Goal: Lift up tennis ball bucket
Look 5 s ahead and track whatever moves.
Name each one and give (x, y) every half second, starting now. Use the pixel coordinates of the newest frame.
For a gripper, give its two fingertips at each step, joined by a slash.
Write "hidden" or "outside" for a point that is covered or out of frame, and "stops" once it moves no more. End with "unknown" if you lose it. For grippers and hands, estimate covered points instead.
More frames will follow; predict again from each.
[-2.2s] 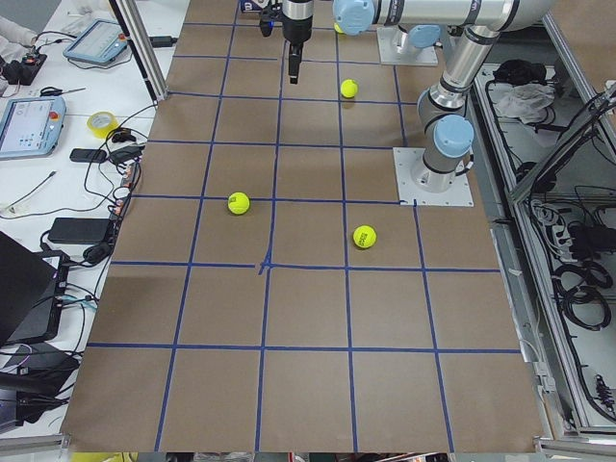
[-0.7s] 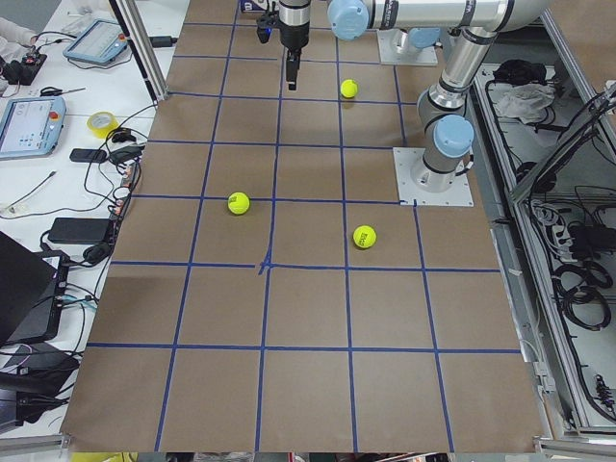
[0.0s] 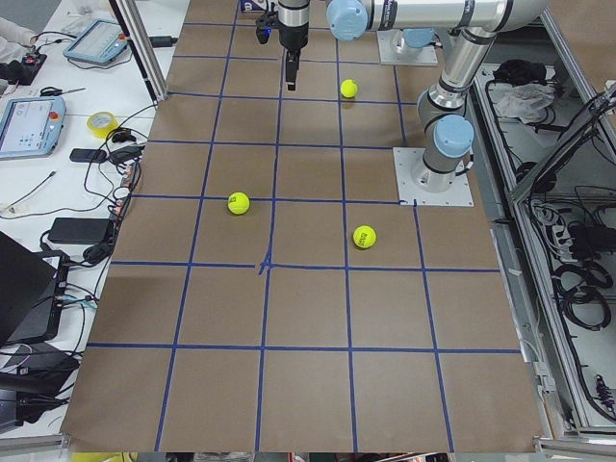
white and blue tennis ball can: (254, 4) (254, 4) (254, 4) (254, 4) (254, 4) (254, 4) (254, 4) (253, 3) (251, 1) (247, 19) (243, 46)
right gripper: (291, 90)/(291, 82) (291, 90)/(291, 82) (292, 91)/(292, 82) (292, 91)/(292, 83) (290, 91)/(290, 82) (289, 90)/(288, 82) (288, 90)/(287, 82) (287, 92)/(286, 83) (285, 93)/(285, 84) (285, 98)/(285, 89) (284, 104)/(284, 95)

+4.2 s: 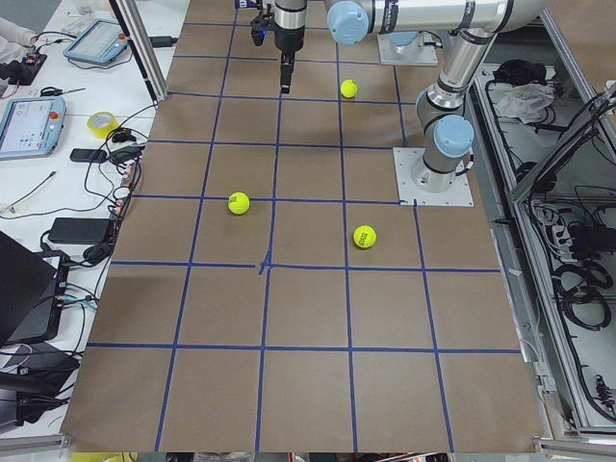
white and blue tennis ball can: (250, 1) (246, 28) (242, 55) (239, 79) (242, 91) (245, 103) (245, 111) stops
left gripper: outside outside outside (231, 73)/(251, 76) (233, 86)/(253, 87) (235, 98)/(256, 99) (235, 105)/(256, 105) (230, 101)/(256, 101) (225, 58)/(253, 59) outside outside
right gripper: (285, 93)/(285, 85) (285, 100)/(285, 91) (284, 107)/(284, 97) (284, 112)/(284, 102) (285, 112)/(285, 102) (285, 112)/(285, 103) (286, 113)/(286, 103) (286, 113)/(286, 103) (283, 114)/(283, 105) (271, 120)/(271, 109) (258, 126)/(258, 113)

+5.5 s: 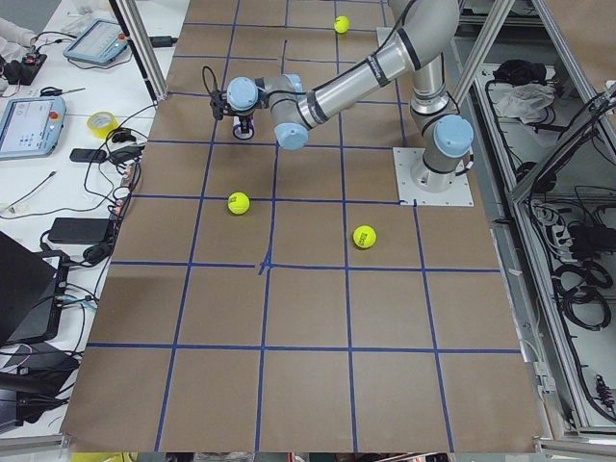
white and blue tennis ball can: (243, 113) (243, 113) (243, 113) (240, 109) (230, 100) (222, 93) (225, 94) (240, 100) stops
right gripper: (244, 132)/(244, 117) (244, 131)/(243, 120) (244, 130)/(243, 123) (241, 125)/(240, 120) (230, 111)/(229, 107) (221, 96)/(221, 91) (224, 83)/(224, 79) (235, 83)/(235, 79) stops

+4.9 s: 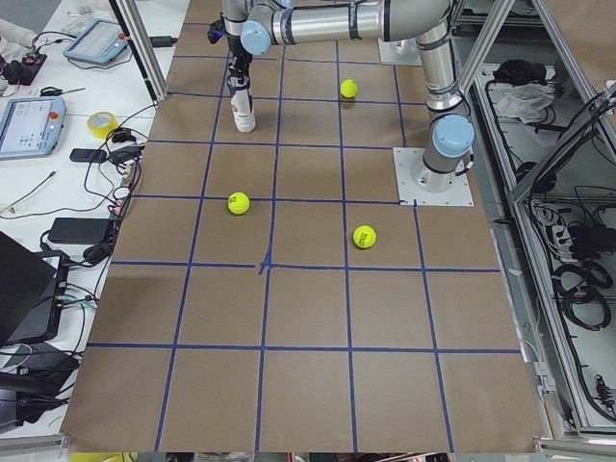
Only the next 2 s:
right gripper: (239, 85)/(239, 80) (237, 75)/(236, 69) (235, 66)/(234, 58) (241, 72)/(240, 62) (260, 84)/(259, 76)

